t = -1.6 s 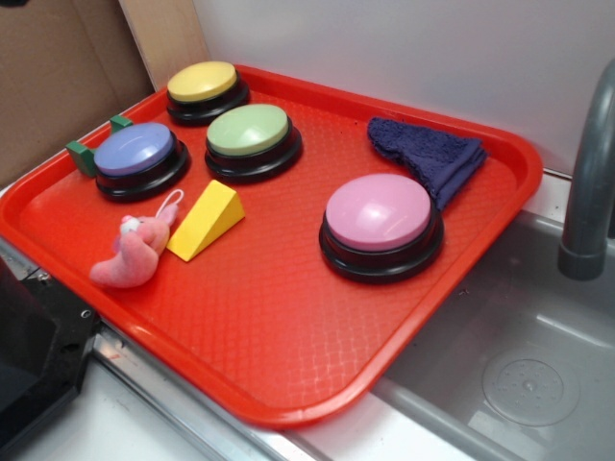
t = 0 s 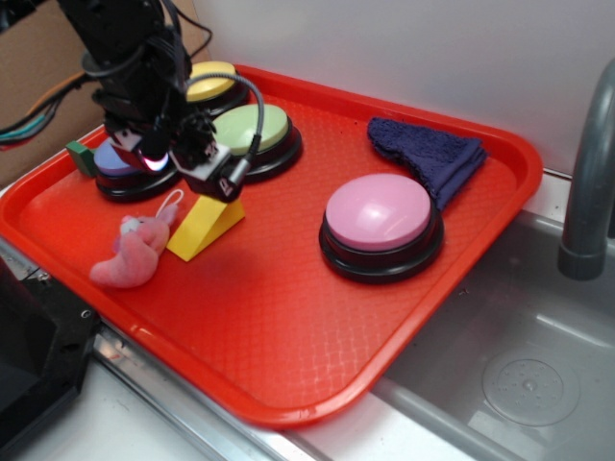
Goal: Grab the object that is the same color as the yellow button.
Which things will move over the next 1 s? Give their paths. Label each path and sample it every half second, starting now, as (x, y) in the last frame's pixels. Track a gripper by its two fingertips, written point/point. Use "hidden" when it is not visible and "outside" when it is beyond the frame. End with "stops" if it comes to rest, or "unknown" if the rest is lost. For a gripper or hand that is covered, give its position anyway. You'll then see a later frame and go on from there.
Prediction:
robot's right gripper: (167, 160)/(225, 179) (197, 196)/(247, 216) (215, 211)/(258, 231)

